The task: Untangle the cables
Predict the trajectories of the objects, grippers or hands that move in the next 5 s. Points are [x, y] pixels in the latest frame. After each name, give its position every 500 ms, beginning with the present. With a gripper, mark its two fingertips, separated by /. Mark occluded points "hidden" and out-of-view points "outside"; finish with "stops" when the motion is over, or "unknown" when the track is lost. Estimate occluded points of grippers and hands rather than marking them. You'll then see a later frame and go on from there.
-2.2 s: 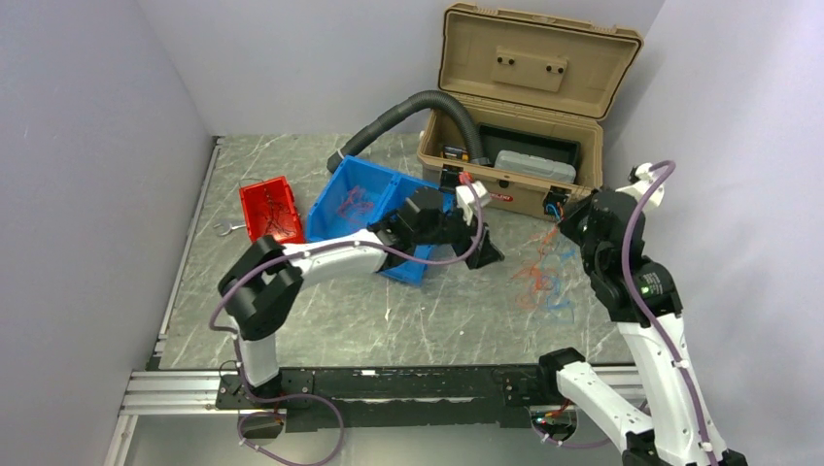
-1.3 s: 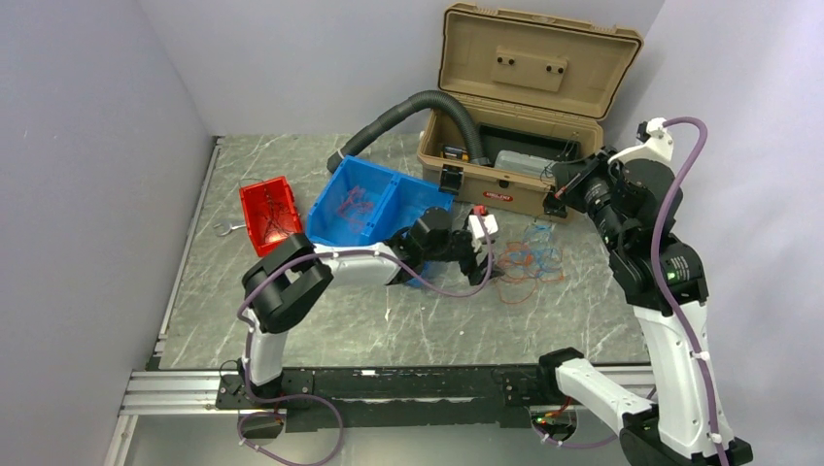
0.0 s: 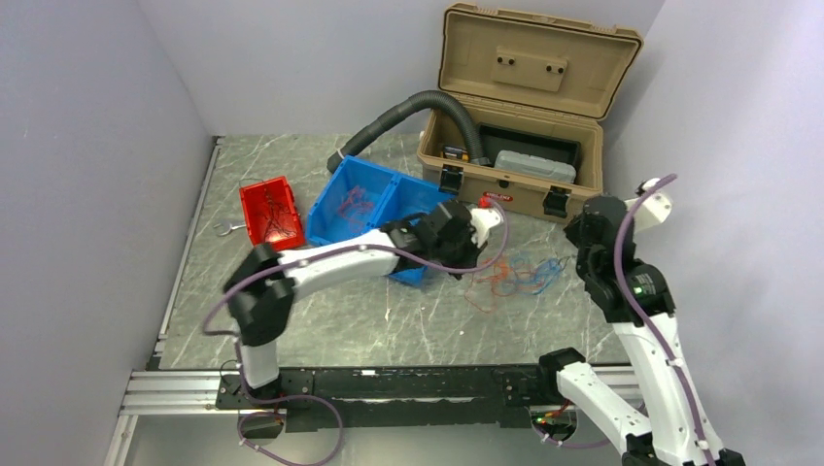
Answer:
orange cable: [492, 281] [442, 264] [442, 252] [442, 246] [443, 248] [443, 251] [403, 238] [364, 229] [362, 212] [392, 218] [409, 235]
blue cable: [532, 275] [487, 306] [481, 313] [480, 314] [485, 307] [489, 301] [489, 302] [487, 303] [487, 303] [482, 297] [479, 293]
black cable: [570, 261] [536, 297] stops
robot's left gripper: [474, 268]/[474, 268] [447, 227]/[447, 227] [436, 211]/[436, 211] [357, 170]/[357, 170] [294, 171]/[294, 171] [291, 170]/[291, 170] [288, 168]/[288, 168] [258, 163]/[258, 163] [235, 166]/[235, 166] [321, 193]/[321, 193] [359, 214]/[359, 214]
robot's right gripper: [582, 216]/[583, 216] [492, 244]/[526, 251] [447, 270]/[470, 253] [490, 245]/[490, 245] [558, 264]/[558, 265] [511, 249]/[532, 256] [455, 259]/[481, 251] [399, 282]/[418, 255] [408, 254]/[408, 254] [428, 157]/[429, 157] [401, 173]/[401, 172]

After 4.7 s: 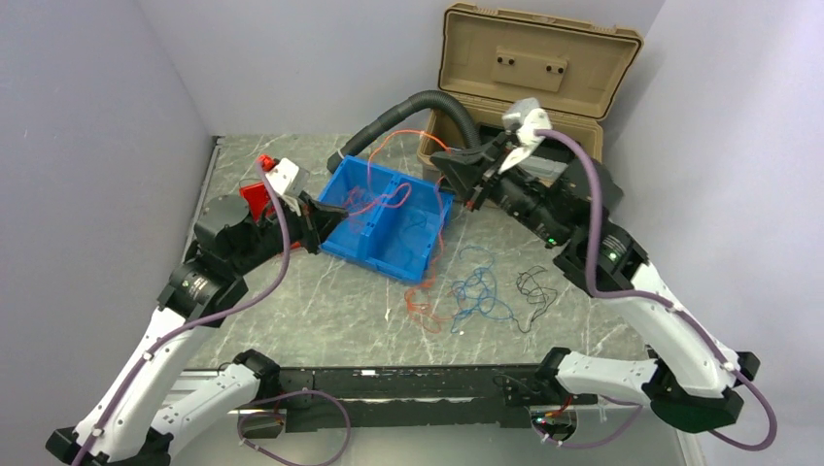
orange cable: [415, 232] [404, 238] [404, 234] [402, 234] [397, 239] [393, 243] [385, 240] [378, 236] [371, 231] [361, 215] [456, 272]
robot's left gripper: [347, 211]/[347, 211] [363, 211]/[363, 211] [360, 202]/[377, 214] [332, 196]/[362, 223] [360, 175]/[388, 201] [390, 176]/[390, 176] [360, 188]/[360, 188] [345, 191]/[345, 191] [340, 189]/[340, 189] [302, 172]/[302, 172] [316, 171]/[316, 171]
robot's right gripper: [429, 156]/[429, 156] [377, 155]/[378, 154] [366, 126]/[367, 125] [361, 129]/[361, 129] [353, 139]/[353, 139] [348, 159]/[349, 158] [395, 233]/[423, 205] [398, 292]/[416, 264] [385, 301]/[393, 282] [412, 289]/[412, 288] [479, 252]/[480, 252]

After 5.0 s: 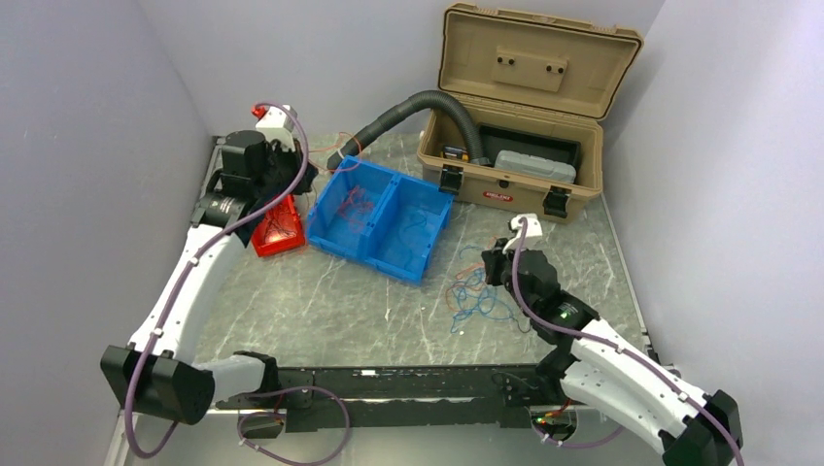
orange cable: [466, 278] [480, 276] [483, 275] [485, 274] [486, 274] [484, 270] [468, 237] [448, 217] [402, 190] [352, 198] [355, 204]
robot's left gripper: [316, 170]/[316, 170] [331, 141]/[331, 141] [349, 144]/[349, 144] [357, 197]/[357, 197] [340, 222]/[340, 222] [331, 206]/[355, 208] [349, 189]/[383, 201] [386, 190]/[411, 214] [298, 200]/[338, 200] [249, 219]/[294, 216] [273, 221]/[316, 226]
robot's right gripper: [484, 252]/[484, 252] [506, 254]/[507, 254] [508, 252]/[509, 252] [510, 250]/[510, 250] [510, 251]/[510, 251] [503, 252]/[504, 252] [482, 191]/[482, 190] [461, 170]/[462, 170] [384, 142]/[384, 142] [343, 146]/[344, 146] [354, 167]/[375, 162]

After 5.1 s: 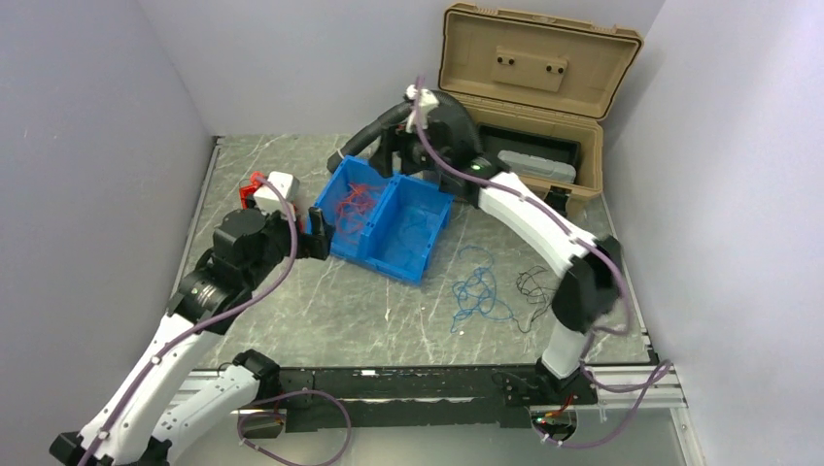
blue cable: [479, 293] [479, 293] [479, 295] [480, 301] [470, 273] [459, 245] [448, 220] [431, 204] [432, 205] [438, 195] [494, 194]
robot's left gripper: [295, 217]/[335, 226] [384, 234]/[412, 255] [402, 249]/[423, 277] [390, 248]/[412, 278] [395, 248]/[416, 279] [400, 251]/[419, 284] [402, 251]/[420, 284] [405, 254]/[422, 284] [405, 254]/[419, 277] [415, 262]/[415, 262] [362, 241]/[362, 241]
robot's right gripper: [371, 162]/[398, 154] [460, 233]/[494, 227] [451, 290]/[476, 284] [458, 296]/[465, 293] [460, 246]/[461, 246] [466, 165]/[467, 165] [454, 158]/[455, 158] [437, 154]/[438, 153] [433, 147]/[434, 147] [448, 131]/[449, 130] [574, 118]/[574, 118]

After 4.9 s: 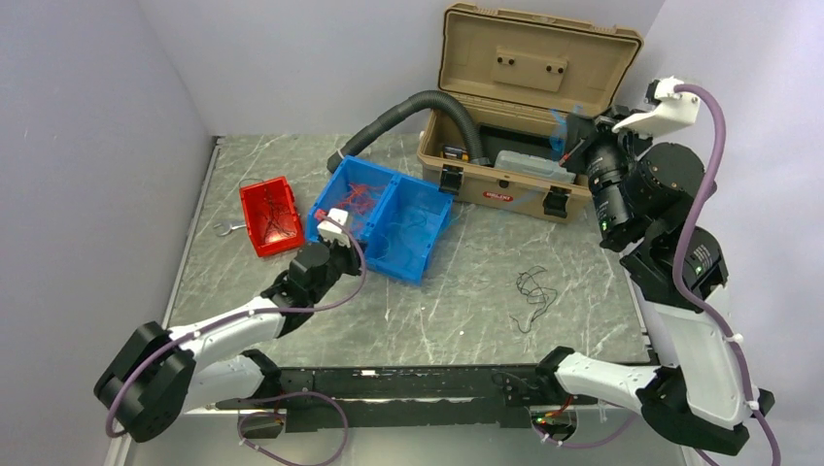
blue cable: [496, 193] [479, 201] [467, 186] [456, 172] [451, 159] [454, 151] [474, 168] [489, 184] [485, 191] [459, 185] [434, 192]
robot's left gripper: [366, 242]/[366, 242] [351, 234]/[351, 234] [362, 185]/[362, 185] [375, 134]/[375, 134] [391, 74]/[391, 74] [394, 45]/[394, 45] [400, 118]/[400, 118] [407, 142]/[407, 142] [409, 192]/[409, 192] [390, 192]/[416, 199] [336, 200]/[368, 207]
robot's right gripper: [568, 114]/[569, 114] [526, 106]/[527, 106] [487, 110]/[488, 109] [508, 112]/[508, 112] [511, 129]/[512, 129] [521, 128]/[521, 128] [520, 134]/[520, 134] [520, 139]/[521, 139] [518, 143]/[519, 143] [478, 135]/[478, 135] [427, 124]/[428, 124]

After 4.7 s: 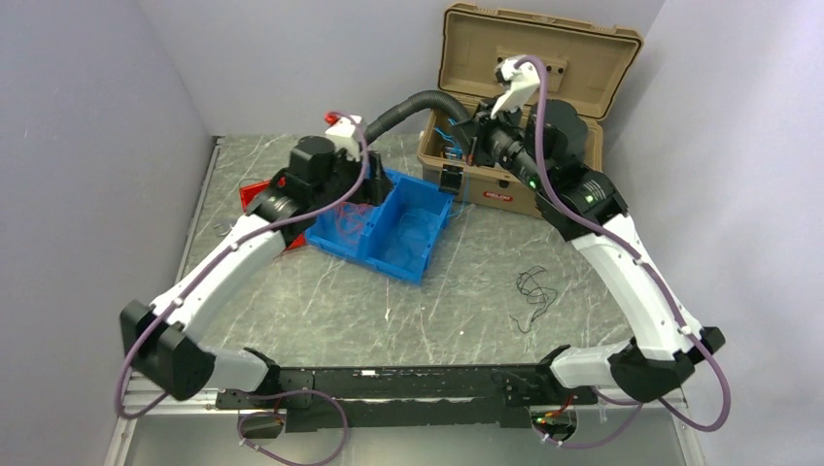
blue cable: [442, 178] [426, 205] [415, 225] [409, 231] stops
black cable: [534, 297] [534, 297] [534, 297] [534, 297] [534, 297] [534, 297] [534, 298] [533, 295] [526, 277] [509, 226] [398, 206]
robot's left gripper: [364, 179]/[392, 186] [320, 213]/[356, 223] [304, 219]/[342, 231] [303, 222]/[341, 235] [305, 222]/[343, 235] [306, 227]/[343, 242] [308, 236]/[343, 253] [305, 238]/[340, 256] [301, 237]/[337, 254] [299, 236]/[335, 252] [265, 232]/[307, 236]
robot's right gripper: [451, 127]/[452, 127] [416, 140]/[417, 140] [414, 210]/[415, 210] [403, 216]/[403, 215] [394, 209]/[409, 204] [471, 206]/[509, 209] [522, 270]/[556, 292] [524, 288]/[551, 315] [535, 285]/[536, 286] [518, 226]/[519, 227] [410, 207]/[411, 207]

